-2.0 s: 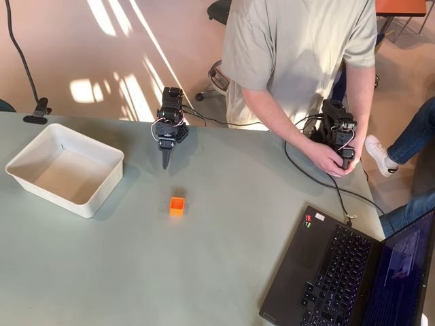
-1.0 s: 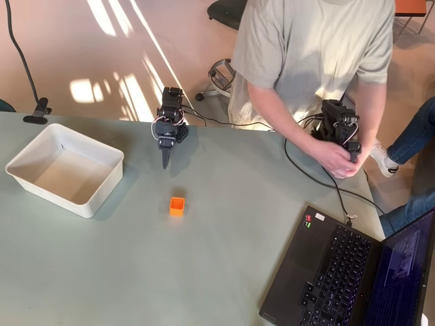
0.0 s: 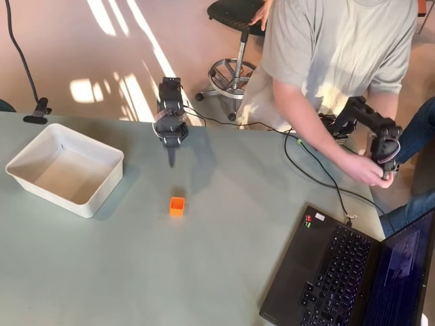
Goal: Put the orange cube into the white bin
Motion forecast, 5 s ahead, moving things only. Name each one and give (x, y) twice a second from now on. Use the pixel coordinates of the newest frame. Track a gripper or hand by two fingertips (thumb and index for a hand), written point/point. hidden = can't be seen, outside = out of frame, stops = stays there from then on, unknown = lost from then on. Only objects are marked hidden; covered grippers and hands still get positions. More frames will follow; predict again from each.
orange cube: (177, 206) (177, 206) (177, 206) (177, 206) (177, 206) (177, 202) (170, 194) (132, 158) (92, 145) (74, 167) (72, 162)
black robot gripper: (171, 167)/(172, 166) (179, 193)/(180, 190) (177, 208)/(177, 202) (175, 219)/(176, 201) (171, 218)/(172, 201) (176, 211)/(177, 200) (169, 202)/(171, 192) (128, 161)/(137, 158) (83, 146)/(97, 146) (63, 168)/(79, 167) (61, 160)/(78, 168)
hand on the left: (383, 173)/(390, 183) (383, 189)/(391, 200) (381, 202)/(389, 213) (372, 210)/(379, 220) (368, 209)/(374, 219) (372, 207)/(375, 216) (365, 199)/(368, 208) (342, 161)/(349, 173) (310, 146)/(317, 163) (285, 167)/(293, 179) (281, 165)/(294, 177)
hand on the right: (364, 152)/(390, 177) (361, 166)/(393, 193) (357, 174)/(391, 206) (352, 179)/(381, 213) (352, 180)/(376, 212) (353, 182)/(377, 211) (351, 180)/(367, 206) (340, 164)/(335, 182) (317, 160)/(300, 174) (297, 177)/(282, 183) (296, 177)/(279, 181)

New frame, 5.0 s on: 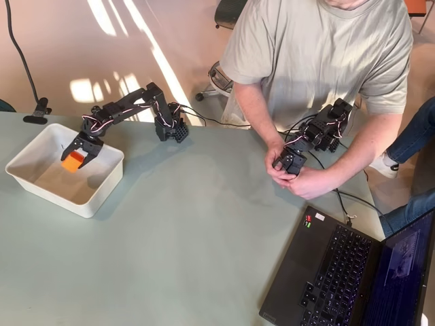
orange cube: (72, 162) (59, 173) (47, 182) stops
black robot gripper: (61, 160)/(78, 168) (54, 148)/(77, 165) (48, 134)/(76, 160) (109, 105)/(123, 139) (160, 164)/(160, 161) (152, 159)/(154, 163) (143, 167)/(158, 168) (152, 171)/(159, 170) (159, 173)/(161, 171) stops
hand on the left: (281, 165)/(294, 177) (289, 150)/(301, 166) (299, 134)/(313, 154) (391, 129)/(396, 136) (375, 150)/(385, 159) (354, 153)/(363, 164) (339, 162)/(348, 173) (341, 165)/(349, 175) (341, 166)/(348, 176) (338, 167)/(343, 176) (334, 162)/(338, 172)
hand on the right: (296, 177)/(279, 181) (305, 168)/(289, 177) (320, 155)/(302, 168) (372, 151)/(362, 164) (364, 156)/(349, 170) (356, 158)/(342, 171) (351, 162)/(341, 173) (351, 163)/(343, 174) (350, 164)/(344, 175) (347, 163)/(339, 173) (348, 158)/(342, 169)

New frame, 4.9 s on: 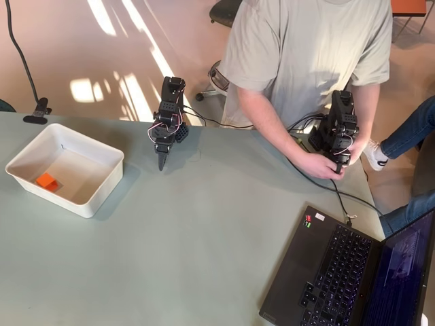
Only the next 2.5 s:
hand on the left: (336, 167)/(342, 177) (322, 143)/(324, 152) (308, 118)/(307, 128) (298, 84)/(298, 93) (303, 85)/(302, 95) (307, 86)/(304, 96)
hand on the right: (346, 163)/(339, 174) (357, 139)/(354, 150) (368, 115)/(368, 126) (345, 99)/(338, 104) (325, 93)/(318, 100) (313, 90)/(306, 98)

